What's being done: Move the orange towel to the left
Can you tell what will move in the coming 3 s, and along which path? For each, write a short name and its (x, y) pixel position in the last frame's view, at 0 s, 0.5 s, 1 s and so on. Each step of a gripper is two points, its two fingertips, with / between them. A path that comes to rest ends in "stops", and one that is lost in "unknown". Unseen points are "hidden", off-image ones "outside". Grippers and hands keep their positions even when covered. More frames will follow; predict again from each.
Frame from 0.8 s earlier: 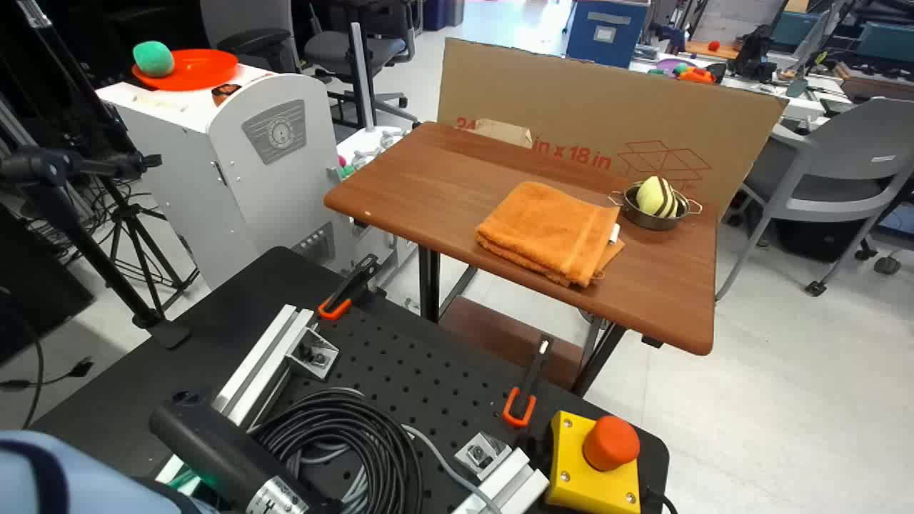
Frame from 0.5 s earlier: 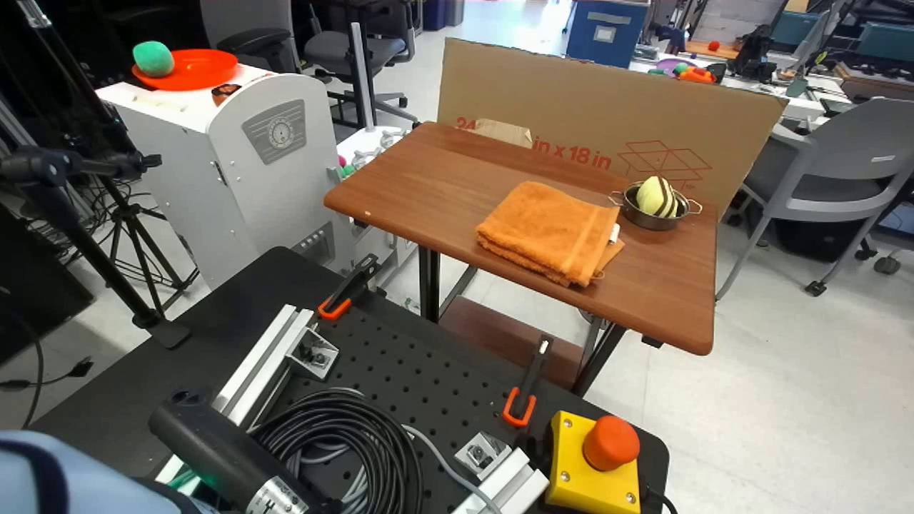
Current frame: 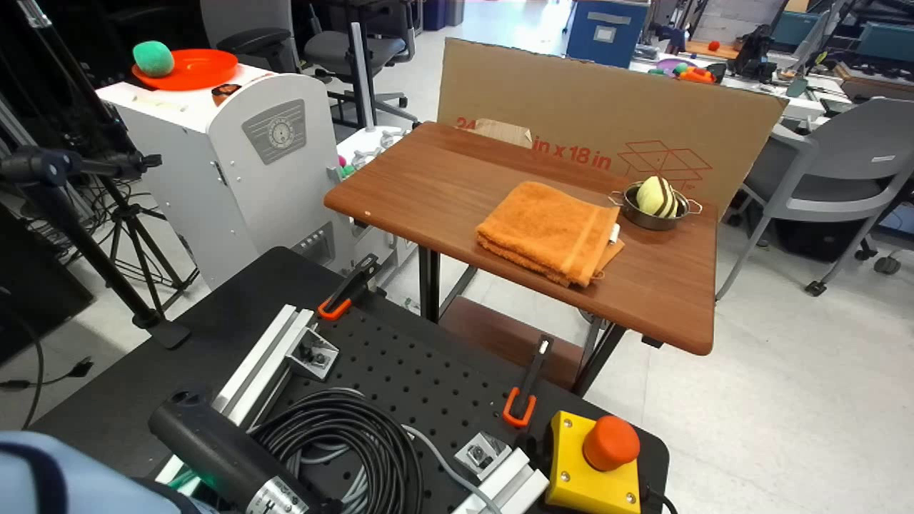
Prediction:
orange towel: (550, 233) (550, 233) (550, 233) (548, 233) (504, 218) (449, 200) (428, 190)
gripper: outside (620, 106)/(541, 86) (603, 217)/(538, 196) (574, 267)/(516, 247) (526, 261)/(473, 247) (469, 238)/(417, 228) (450, 224)/(399, 216)

